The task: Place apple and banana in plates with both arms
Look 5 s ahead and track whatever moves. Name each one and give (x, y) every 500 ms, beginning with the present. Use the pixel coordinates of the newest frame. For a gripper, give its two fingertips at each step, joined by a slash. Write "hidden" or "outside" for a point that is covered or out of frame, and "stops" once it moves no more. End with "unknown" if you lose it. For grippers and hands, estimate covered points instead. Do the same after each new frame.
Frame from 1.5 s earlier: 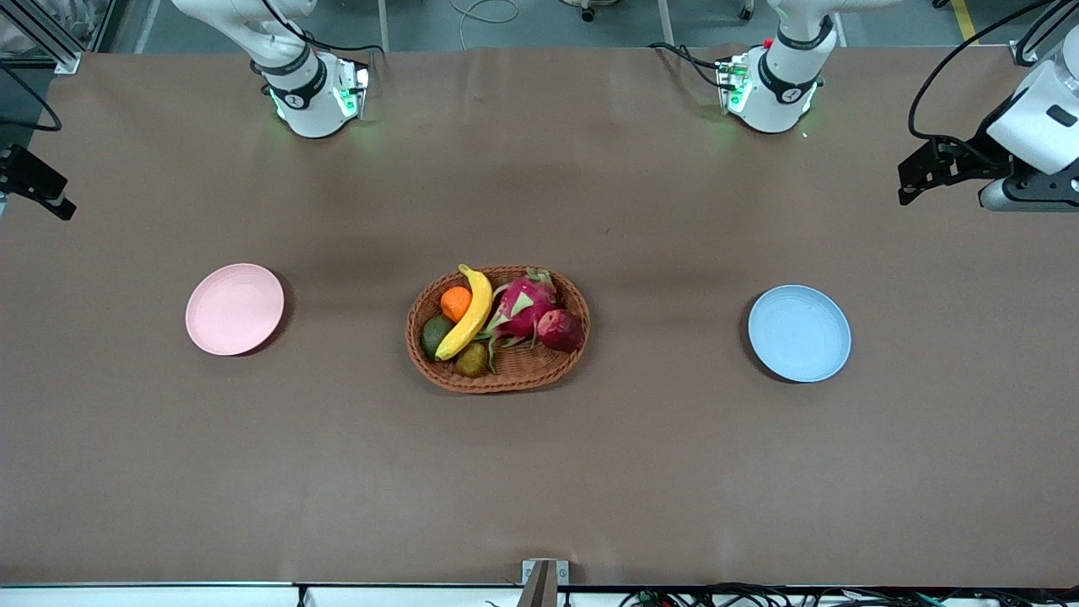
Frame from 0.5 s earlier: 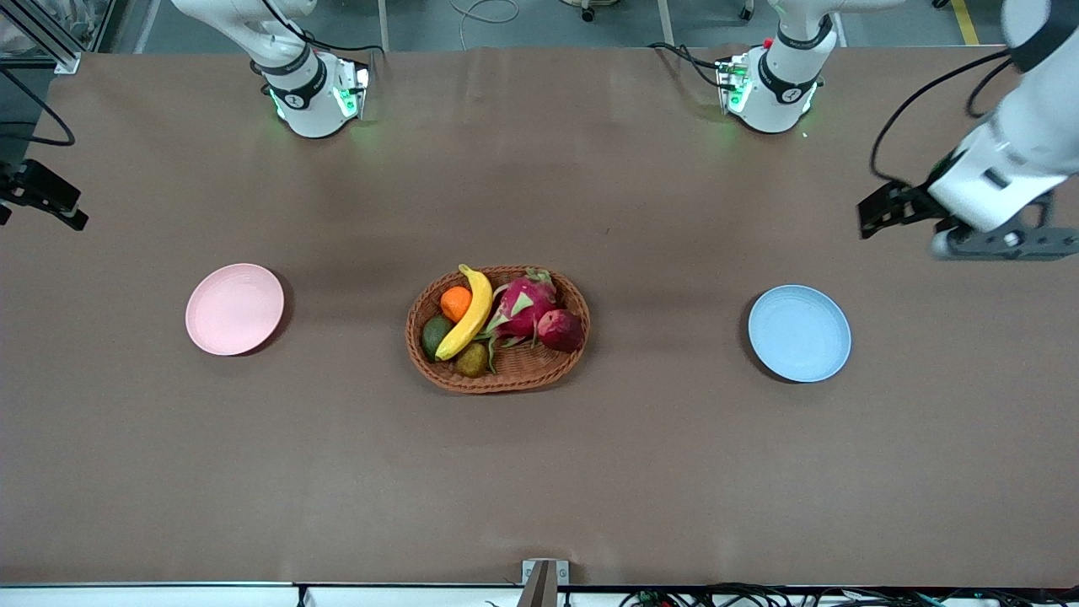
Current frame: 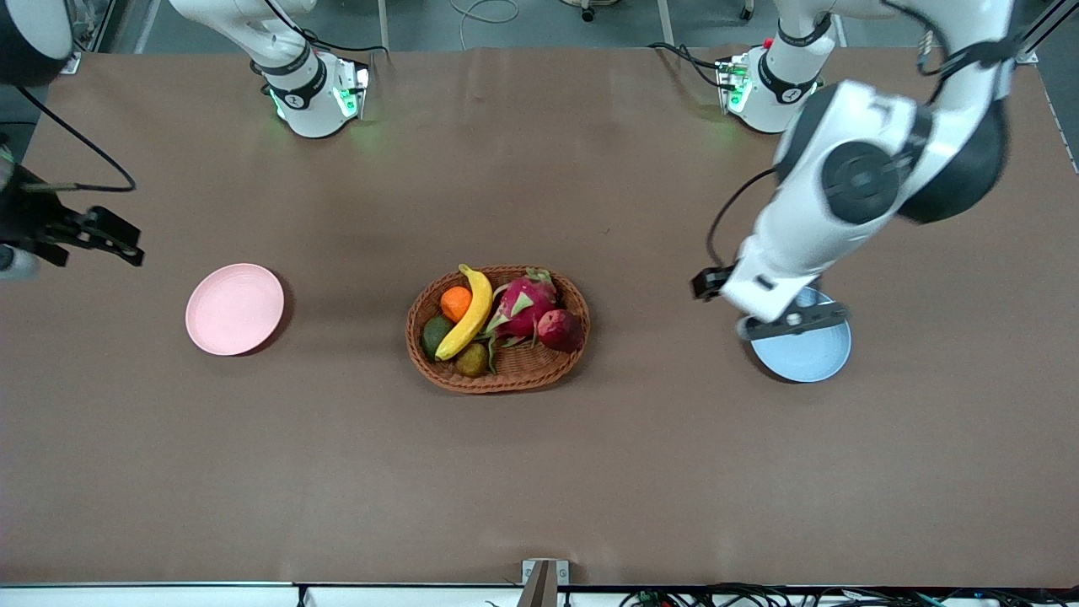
red apple: (560, 330) (560, 330) (560, 330) (560, 330) (560, 330) (590, 329) (666, 332) (749, 335) (797, 339) stops
robot's left gripper: (707, 295)/(764, 285) (586, 328)/(629, 302) (554, 343)/(585, 310) (543, 349)/(570, 315) (545, 348)/(567, 320) (570, 351)/(595, 321) (696, 357)/(726, 330) (771, 350)/(802, 326) (783, 356)/(813, 334) (784, 357)/(818, 332) (793, 363)/(831, 334)
robot's right gripper: (70, 261)/(140, 260) (141, 286)/(210, 278) (273, 272)/(336, 275) (364, 316)/(418, 321) (370, 332)/(416, 349) (405, 317)/(444, 345) (447, 319)/(478, 344) (457, 321)/(481, 339) stops

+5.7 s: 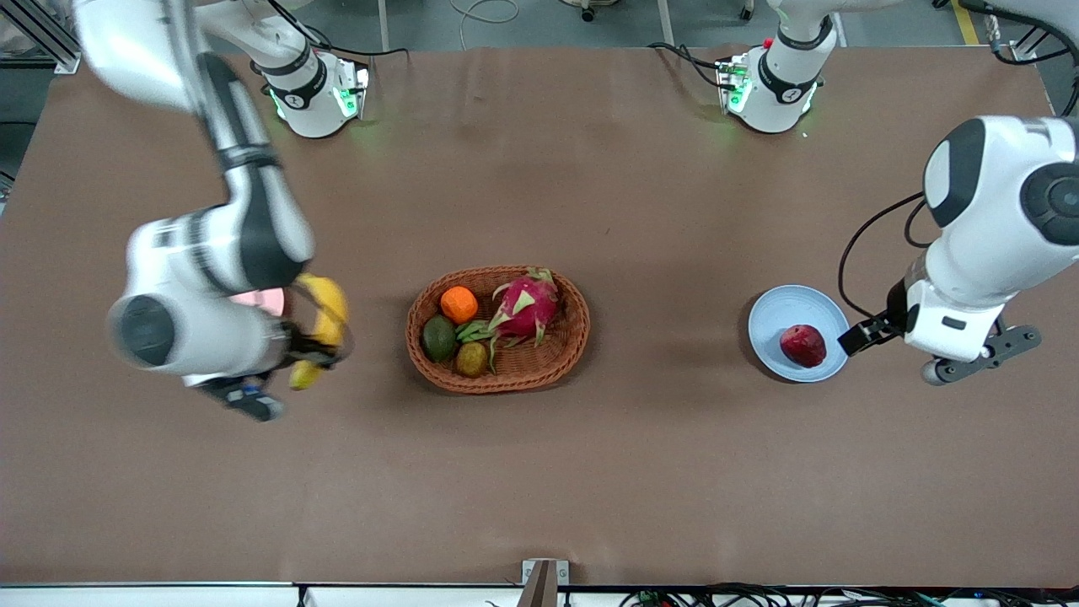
yellow banana: (320, 330) (229, 328) (199, 321) (209, 311) (220, 301) (231, 304) stops
robot's left gripper: (850, 350)/(903, 326) (897, 294)/(965, 279) (919, 234)/(992, 230) (915, 212)/(987, 210) (912, 212)/(985, 210) (913, 212)/(986, 210) (915, 213)/(988, 210) (916, 213)/(989, 209) (919, 211)/(992, 208) (928, 200)/(1002, 196) (928, 200)/(1002, 196)
robot's right gripper: (314, 342)/(332, 351) (202, 343)/(220, 347) (198, 325)/(215, 327) (213, 312)/(230, 313) (219, 308)/(237, 309) (231, 314)/(248, 315) (214, 315)/(254, 319) (160, 312)/(208, 319) (66, 299)/(125, 310) outside/(58, 293) outside/(45, 289)

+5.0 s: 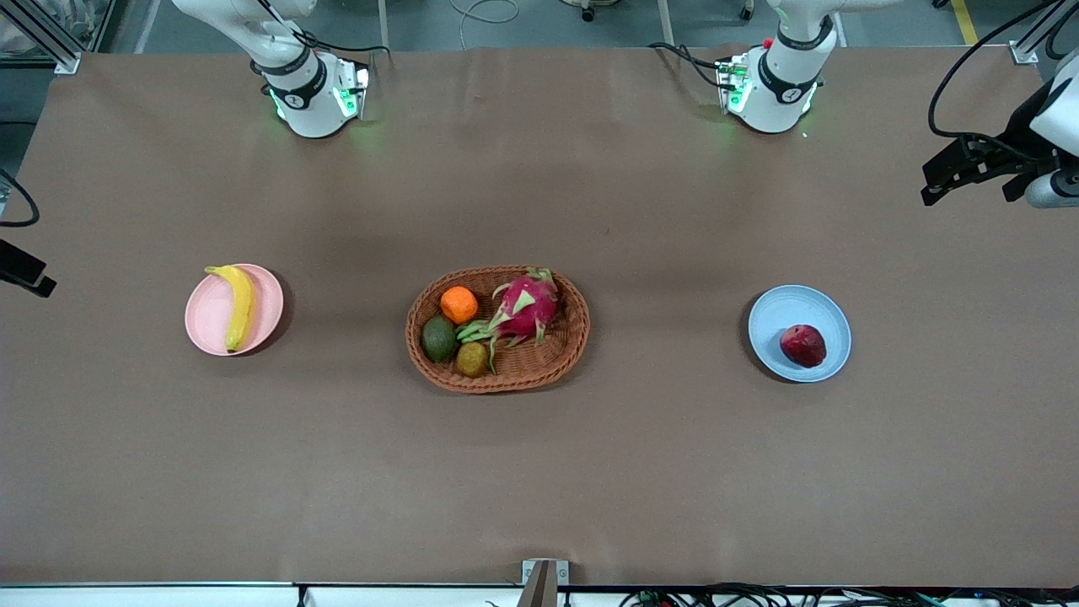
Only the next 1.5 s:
robot's right gripper: outside/(48, 290) outside/(51, 273) outside/(58, 248) outside/(59, 250)

